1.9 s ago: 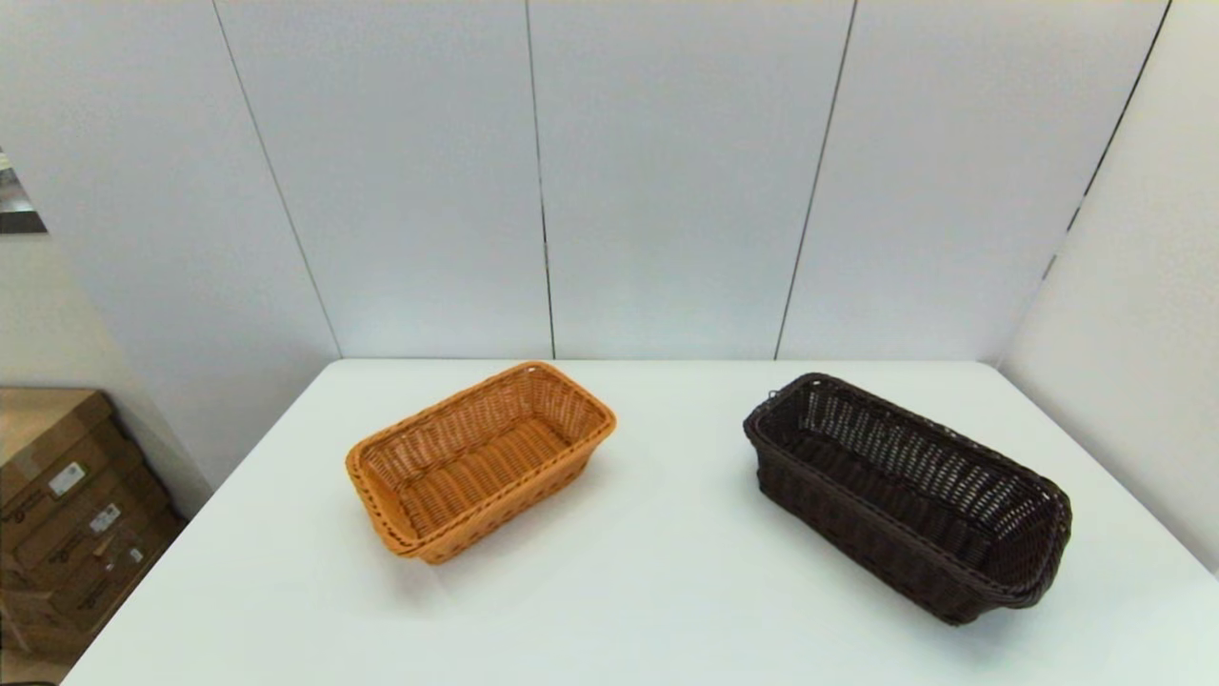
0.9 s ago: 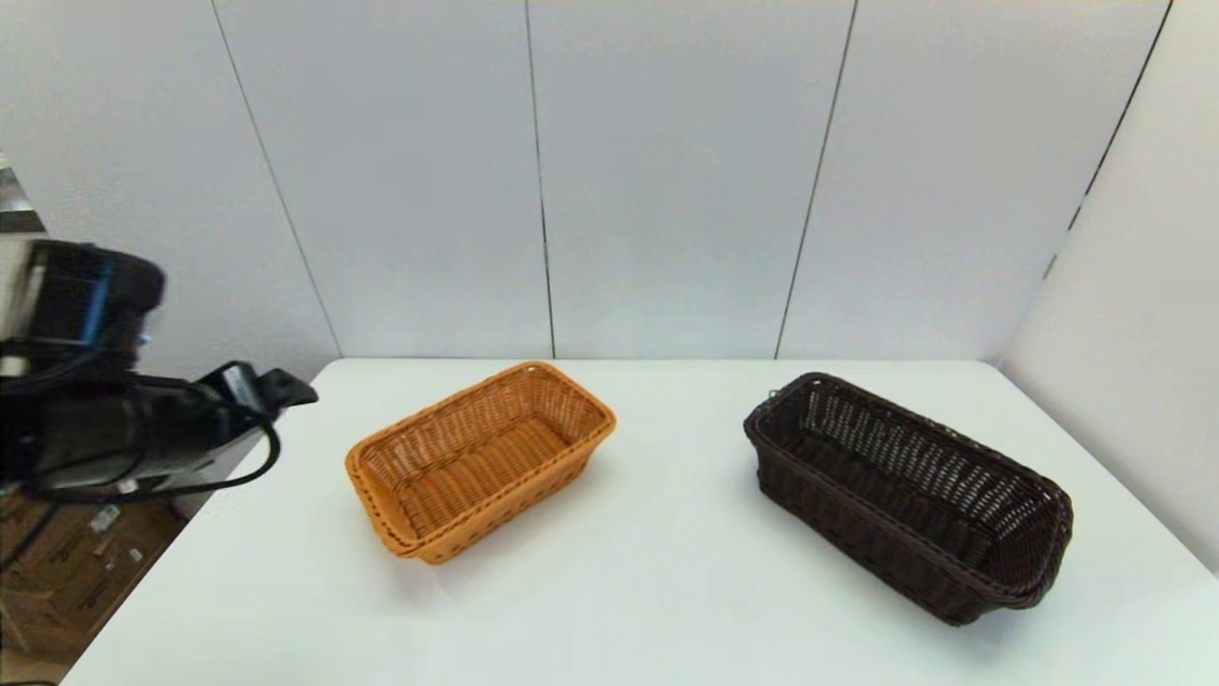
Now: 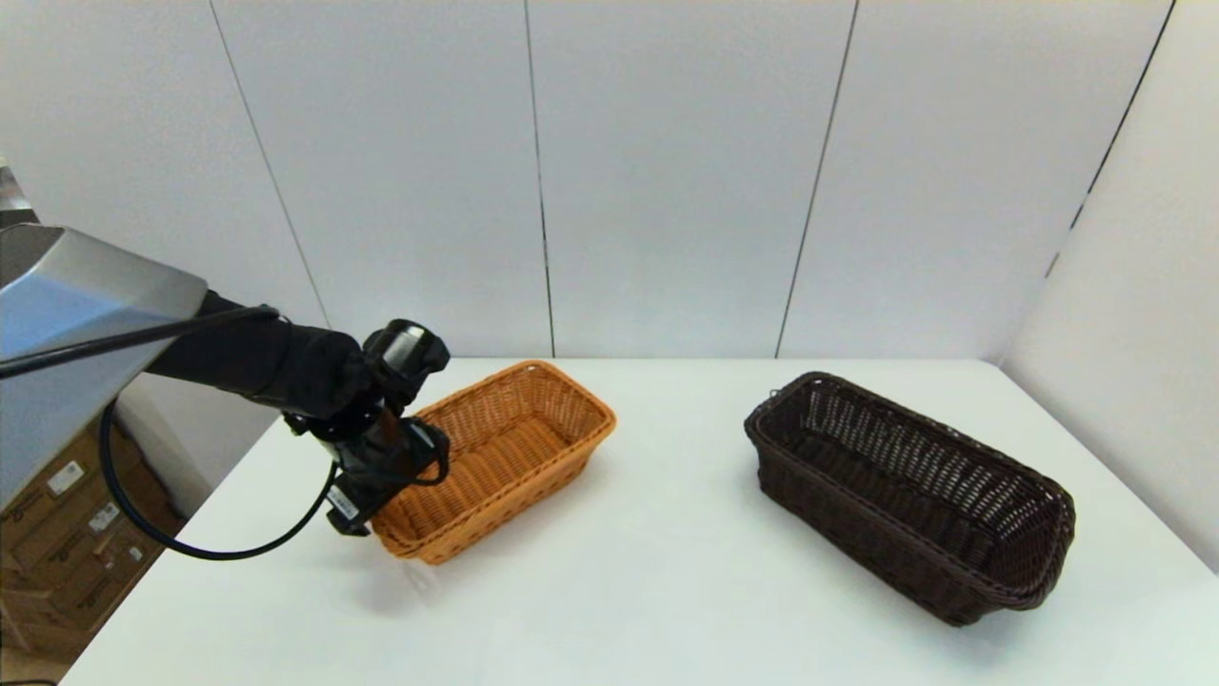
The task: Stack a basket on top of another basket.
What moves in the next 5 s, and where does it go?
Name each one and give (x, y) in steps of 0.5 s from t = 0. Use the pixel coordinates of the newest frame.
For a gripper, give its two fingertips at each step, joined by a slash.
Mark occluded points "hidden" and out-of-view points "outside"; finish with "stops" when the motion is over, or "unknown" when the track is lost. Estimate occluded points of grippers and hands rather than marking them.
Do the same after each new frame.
orange wicker basket: (482, 461) (482, 461) (482, 461) (494, 450) (496, 439) (529, 413) (579, 480) (611, 492) (642, 505) (643, 514) (643, 523)
robot's left gripper: (372, 531)/(440, 469) (378, 555)/(446, 493) (389, 553)/(437, 508) (410, 531)/(421, 520) (419, 499)/(429, 490) (423, 469)/(433, 459) (446, 527)/(458, 523) (479, 506)/(490, 503) (515, 527)/(526, 525) (515, 549)/(526, 547) (509, 547)/(520, 545)

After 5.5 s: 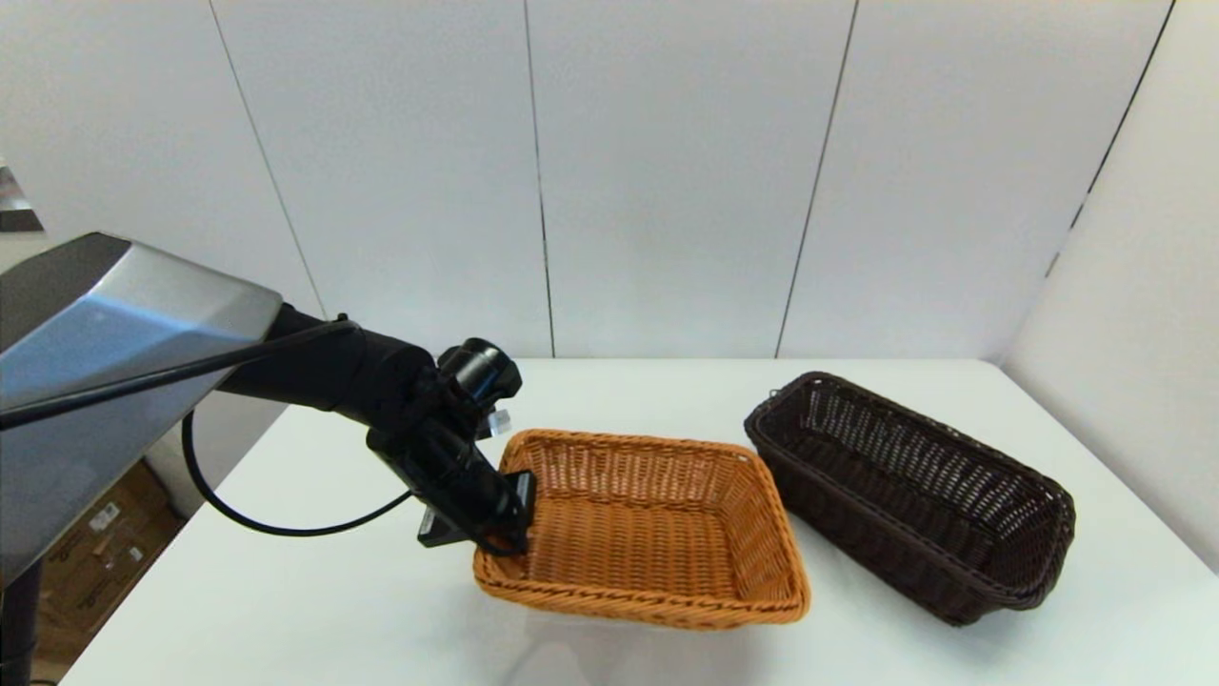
robot's left gripper: (513, 553)/(524, 551) (523, 563)/(534, 562) (522, 566)/(533, 564) (520, 567)/(531, 565) (521, 559)/(532, 556) (515, 557)/(533, 552) (496, 561)/(554, 544) (479, 511)/(553, 491) (370, 437)/(464, 407) (40, 496)/(184, 446) outside

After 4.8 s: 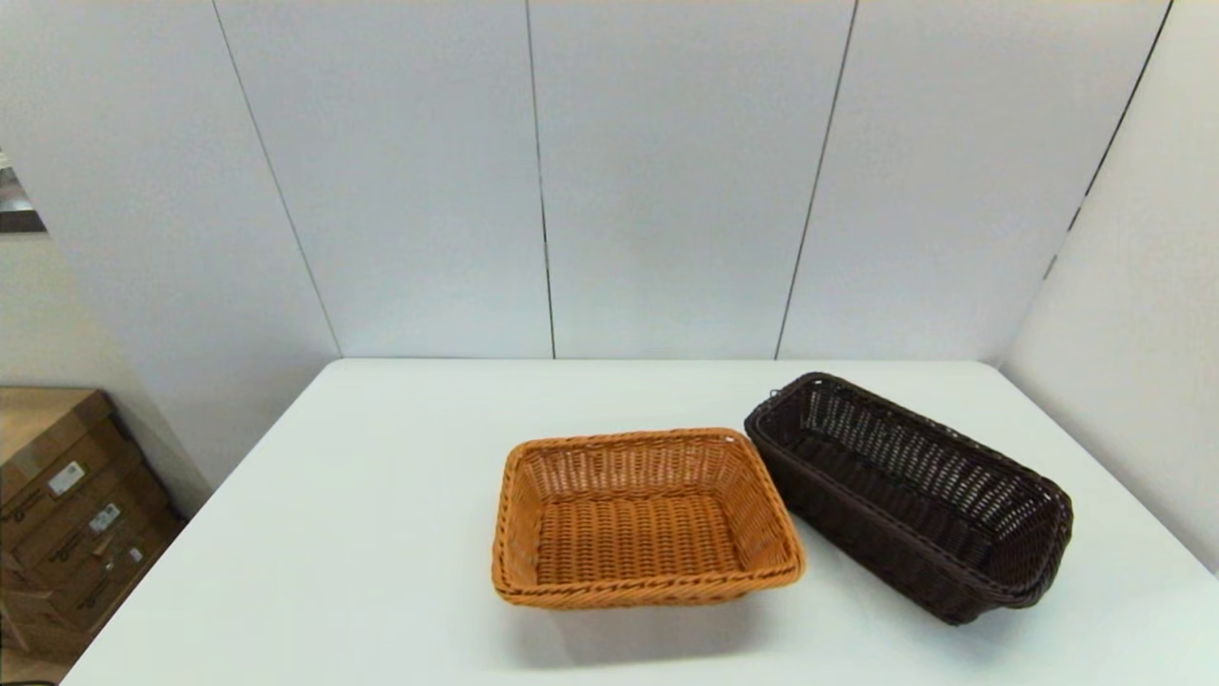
robot's right gripper: outside outside outside outside outside outside outside (1082, 455)/outside (987, 499)/(1110, 566) (971, 530)/(1085, 599) (956, 547)/(1062, 616)

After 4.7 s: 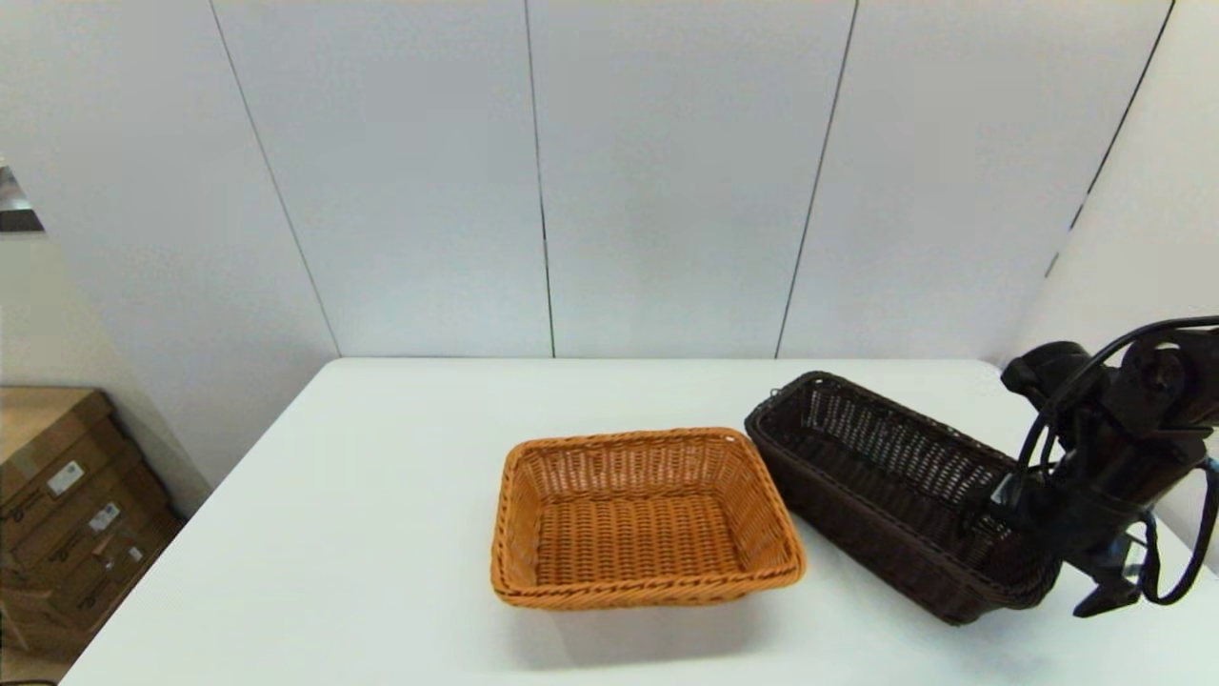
dark brown wicker basket: (907, 497) (907, 497) (902, 492) (908, 484) (921, 463) (942, 421) (928, 394) (863, 392) (793, 409) (722, 460) (681, 471)
robot's right gripper: (964, 538)/(1074, 608) (954, 548)/(1055, 619) (985, 560)/(1028, 592) (996, 567)/(1009, 579) (1009, 534)/(1020, 546) (1027, 501)/(1036, 513) (1053, 454)/(1063, 466) (1020, 425)/(1030, 436) (924, 437)/(935, 444) (841, 461)/(852, 464) (796, 456)/(807, 459)

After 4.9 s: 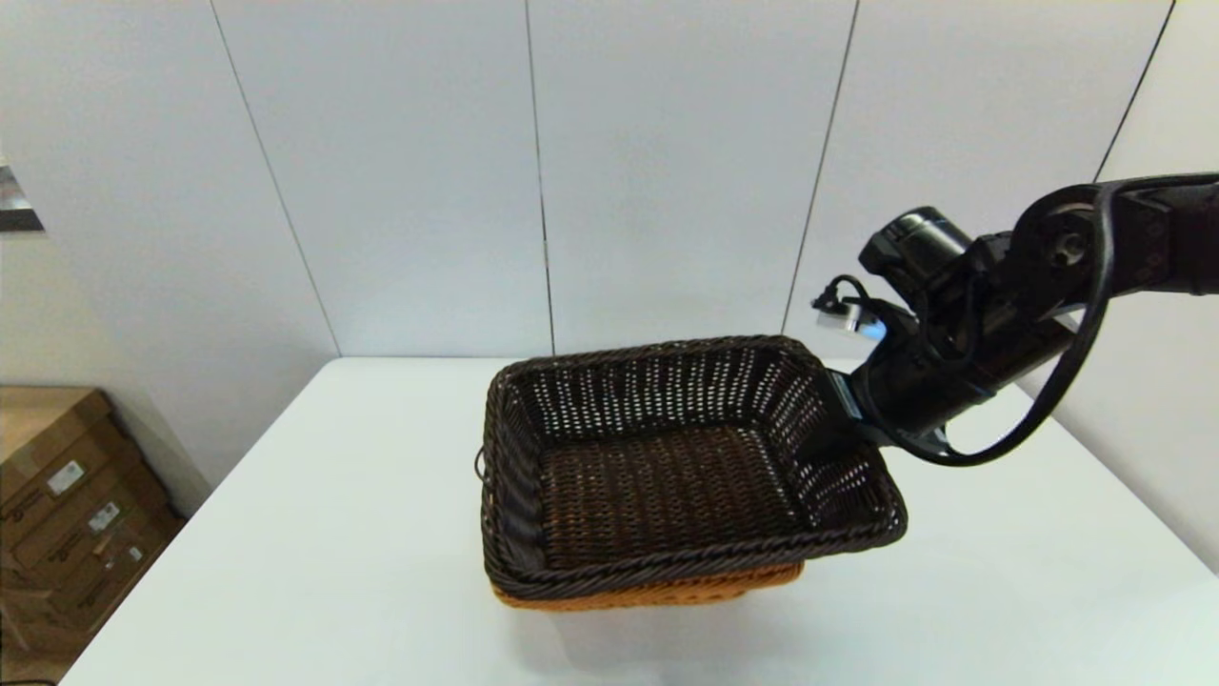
dark brown wicker basket: (686, 471) (669, 471) (651, 471) (640, 473) (640, 478) (638, 484) (647, 487) (656, 489) stops
robot's right gripper: (804, 459)/(815, 462) (776, 445)/(786, 447) (760, 449)/(770, 451) (750, 465)/(760, 467) (747, 471)/(757, 473) (743, 482)/(753, 484) (742, 481)/(752, 483) (737, 482)/(757, 486) (726, 467)/(778, 477) (723, 440)/(789, 454) (738, 410)/(811, 428)

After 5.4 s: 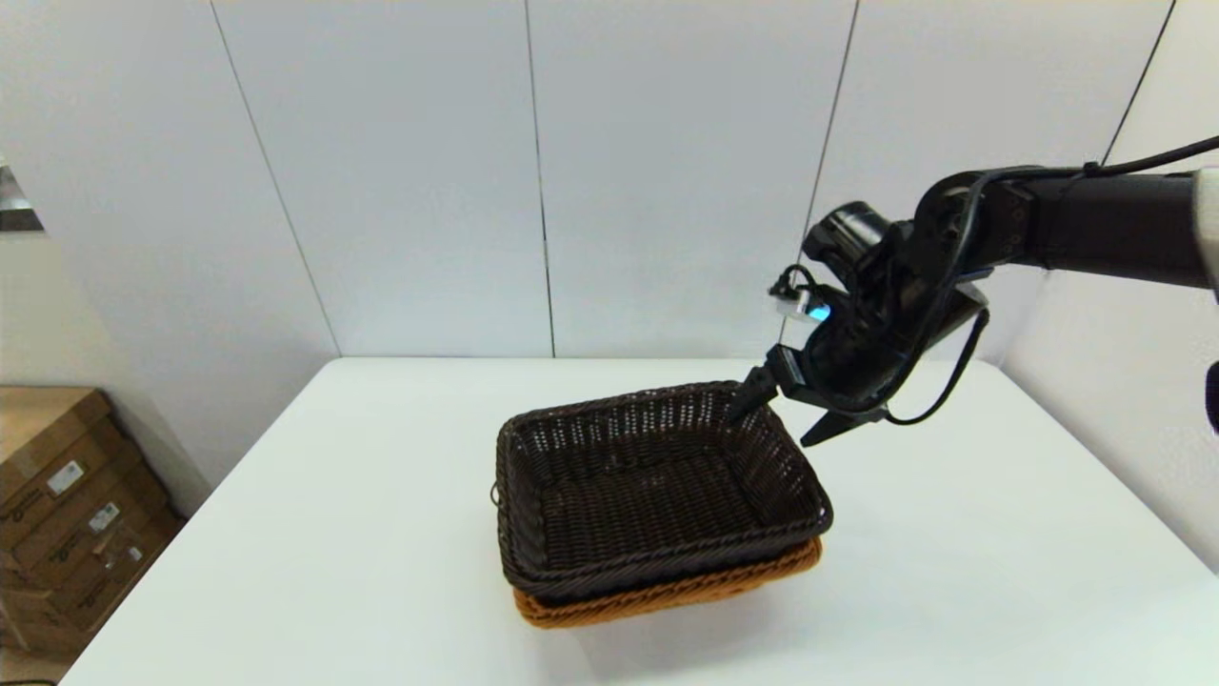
orange wicker basket: (661, 528) (661, 528) (661, 528) (661, 526) (665, 503) stops
dark brown wicker basket: (661, 492) (661, 492) (661, 492) (661, 490) (665, 469) stops
robot's right gripper: (734, 423)/(808, 441) (736, 438)/(811, 455) (749, 446)/(826, 464) (785, 454)/(801, 458) (797, 452)/(803, 454) (797, 447)/(803, 449) (776, 442)/(825, 452) (774, 413)/(847, 430) (874, 355)/(974, 386) outside outside

